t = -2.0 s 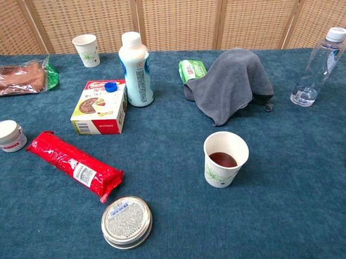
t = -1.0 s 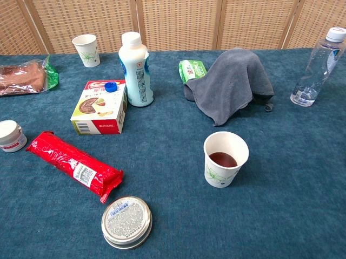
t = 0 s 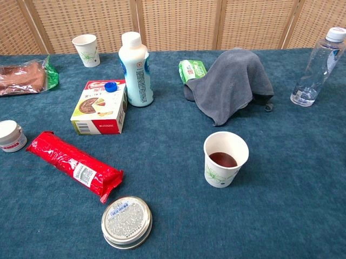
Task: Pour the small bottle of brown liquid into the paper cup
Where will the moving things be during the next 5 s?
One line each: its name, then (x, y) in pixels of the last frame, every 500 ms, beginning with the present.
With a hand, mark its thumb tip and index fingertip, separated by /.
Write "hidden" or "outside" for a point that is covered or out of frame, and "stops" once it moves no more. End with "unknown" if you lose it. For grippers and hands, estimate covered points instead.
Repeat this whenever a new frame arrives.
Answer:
small blue-labelled bottle of brown liquid: hidden hidden hidden hidden hidden hidden hidden hidden (345, 138) (335, 123) (323, 121)
silver five-fingered robot hand: outside outside outside outside outside outside outside outside (345, 120)/(344, 98) (325, 125)/(310, 102) (306, 134)/(289, 109)

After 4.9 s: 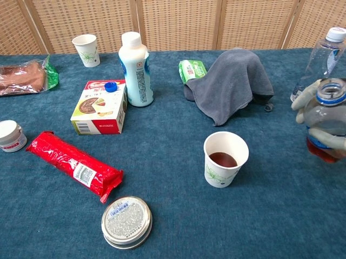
small blue-labelled bottle of brown liquid: (327, 120) (306, 128) (292, 132) (280, 133) (270, 132) (263, 131) (265, 129) (268, 127) (268, 127) (269, 126) (271, 123)
silver five-fingered robot hand: (310, 131)/(294, 107) (287, 143)/(270, 120) (273, 149)/(257, 126) (263, 149)/(249, 125) (255, 149)/(241, 124) (250, 148)/(235, 123) (253, 145)/(236, 122) (258, 142)/(239, 120) (259, 141)/(240, 120) (262, 140)/(242, 118) (266, 136)/(244, 116)

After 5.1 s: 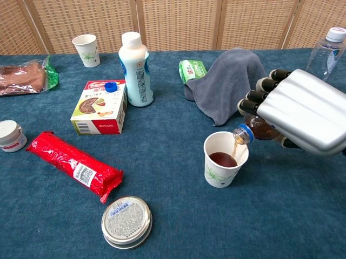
small blue-labelled bottle of brown liquid: (271, 122) (271, 122) (271, 121) (276, 118) (300, 91) (335, 74) hidden hidden hidden hidden hidden
silver five-fingered robot hand: (267, 135)/(244, 115) (268, 136)/(244, 117) (265, 135)/(244, 115) (264, 132)/(247, 109) (281, 106)/(268, 82) (318, 77)/(311, 53) outside outside outside outside outside

